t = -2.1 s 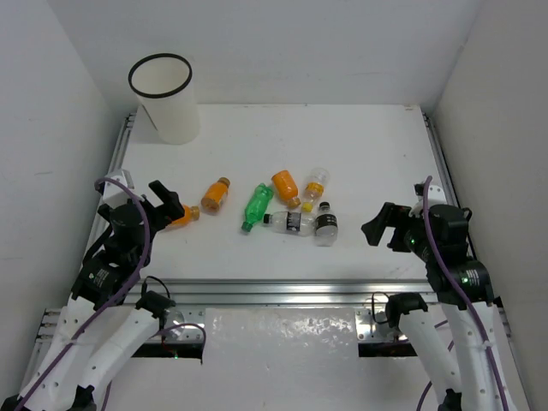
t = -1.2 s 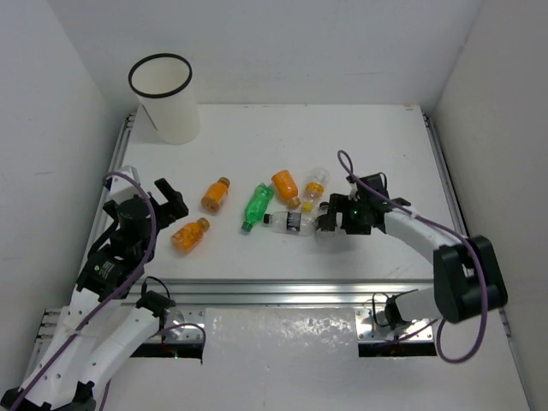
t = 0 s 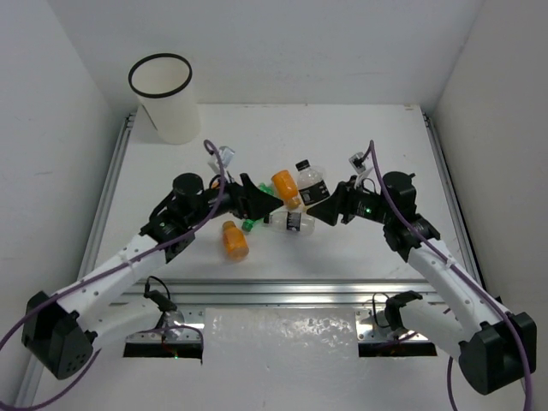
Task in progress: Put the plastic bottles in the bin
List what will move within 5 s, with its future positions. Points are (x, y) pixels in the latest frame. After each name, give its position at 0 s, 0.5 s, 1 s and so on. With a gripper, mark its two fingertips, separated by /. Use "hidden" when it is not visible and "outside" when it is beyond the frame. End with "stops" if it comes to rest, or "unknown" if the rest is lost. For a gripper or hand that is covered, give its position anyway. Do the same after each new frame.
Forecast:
clear bottle with black label: (313, 187) (292, 178) (238, 133) (139, 51) hidden hidden hidden hidden hidden hidden hidden
clear bottle with yellow cap: (315, 187) (325, 191) (337, 198) (348, 202) (348, 199) (332, 192) (309, 188) (271, 169) (195, 90) (135, 54) (159, 90)
robot's left gripper: (266, 196)/(282, 201) (296, 183)/(305, 188) (224, 107)/(234, 101) (133, 42)/(143, 33) (137, 50)/(163, 35) (166, 98)/(194, 85) (266, 177)/(284, 179) (295, 183)/(302, 187) (181, 86)/(194, 76) (120, 47)/(129, 35) (134, 59)/(153, 40)
robot's right gripper: (308, 210)/(317, 205) (289, 216)/(295, 207) (314, 196)/(339, 193) (331, 201)/(359, 204) (337, 199)/(365, 205) (331, 197)/(343, 200) (304, 203)/(311, 199) (294, 214)/(298, 208) (313, 206)/(336, 206) (311, 239)/(332, 241) (304, 218)/(325, 211)

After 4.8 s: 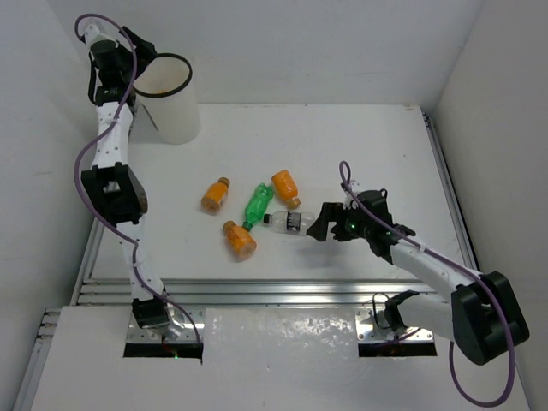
clear bottle with black label: (290, 223) (290, 223) (289, 223) (294, 217) (288, 201) (244, 143) (151, 64) (154, 84) (164, 96) stops
orange bottle: (286, 188) (286, 188) (286, 188) (286, 188) (286, 188) (286, 188) (286, 188) (286, 188) (289, 188) (297, 186) (300, 179)
robot's left gripper: (131, 60)/(150, 41) (146, 94)/(169, 75) (176, 157)/(201, 145) (194, 170)/(217, 164) (278, 178)/(293, 185) (280, 149)/(291, 149) (120, 47)/(132, 36) (123, 52)/(147, 35) (124, 93)/(148, 73) (236, 168)/(257, 165) (292, 171)/(308, 178)
robot's right gripper: (307, 231)/(329, 230) (296, 212)/(312, 192) (291, 239)/(299, 220) (297, 239)/(306, 225) (277, 213)/(286, 199) (282, 206)/(301, 187) (313, 203)/(340, 199) (302, 206)/(327, 201) (284, 191)/(303, 185) (299, 198)/(308, 194) (299, 195)/(304, 187)

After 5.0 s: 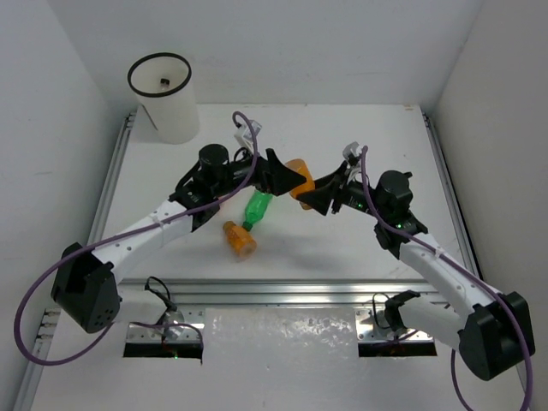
orange bottle: (301, 182) (284, 148) (134, 50) hidden hidden hidden hidden hidden hidden hidden hidden
green bottle: (258, 206) (258, 206) (258, 206) (258, 206) (260, 206) (284, 203) (293, 200) (296, 192) (232, 128) (171, 87) (152, 92)
robot's left gripper: (289, 171)/(306, 178) (273, 135)/(287, 133) (112, 40)/(124, 26) (127, 59)/(150, 39) (147, 123)/(171, 104) (194, 160)/(216, 149) (288, 171)/(306, 175) (301, 177)/(309, 179) (254, 129)/(269, 126) (136, 47)/(150, 34) (117, 48)/(142, 27)
robot's right gripper: (299, 194)/(304, 187) (304, 192)/(325, 181) (314, 215)/(337, 215) (288, 210)/(311, 210) (244, 195)/(268, 200) (281, 200)/(295, 201) (283, 204)/(292, 191) (286, 195)/(297, 182) (296, 190)/(322, 174) (309, 201)/(337, 191) (279, 214)/(302, 201)

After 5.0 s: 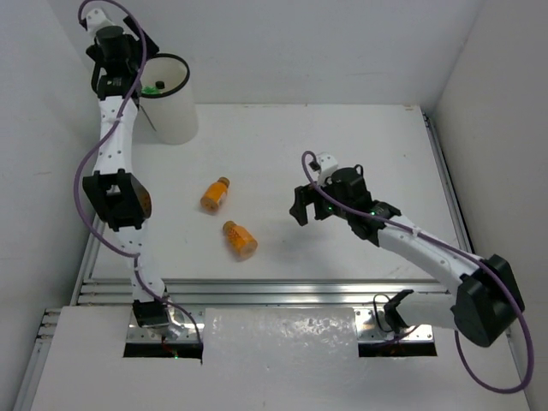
orange bottle: (241, 239) (241, 240) (264, 221) (281, 200) (283, 186) (228, 117) (165, 75) (161, 81) stops
orange bottle: (215, 194) (215, 194) (215, 194) (215, 194) (215, 194) (215, 194) (215, 194) (215, 194) (217, 194) (255, 212) (276, 208)
robot's left gripper: (123, 55)/(148, 35) (120, 130)/(144, 109) (173, 190)/(196, 178) (267, 203)/(282, 206) (285, 194)/(289, 195) (208, 101)/(221, 94) (142, 80)/(166, 63) (101, 64)/(129, 39) (132, 156)/(161, 138) (183, 181)/(208, 171) (273, 200)/(289, 200)
robot's right gripper: (290, 210)/(314, 198) (236, 230)/(257, 217) (253, 252)/(263, 245) (279, 211)/(287, 203) (282, 210)/(289, 199) (305, 202)/(332, 195) (310, 213)/(337, 207) (254, 191)/(278, 189) (206, 183)/(231, 188) (248, 218)/(258, 216) (275, 211)/(284, 200)

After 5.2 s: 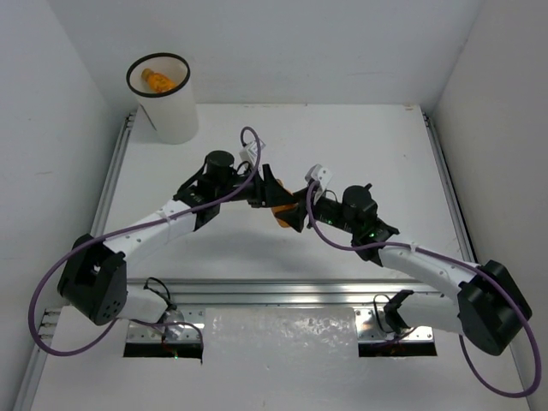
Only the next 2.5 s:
orange bottle: (281, 203) (224, 124) (149, 72) (161, 82) stops
robot's left gripper: (287, 199)/(294, 199) (229, 129)/(243, 123) (127, 54)/(145, 34) (112, 40)/(137, 20) (184, 168)/(214, 158) (152, 195)/(185, 184)
robot's right gripper: (276, 212)/(285, 199) (299, 194)/(326, 188) (301, 222)/(326, 220) (304, 225)/(330, 220) (330, 213)/(360, 209) (352, 221)/(384, 219)

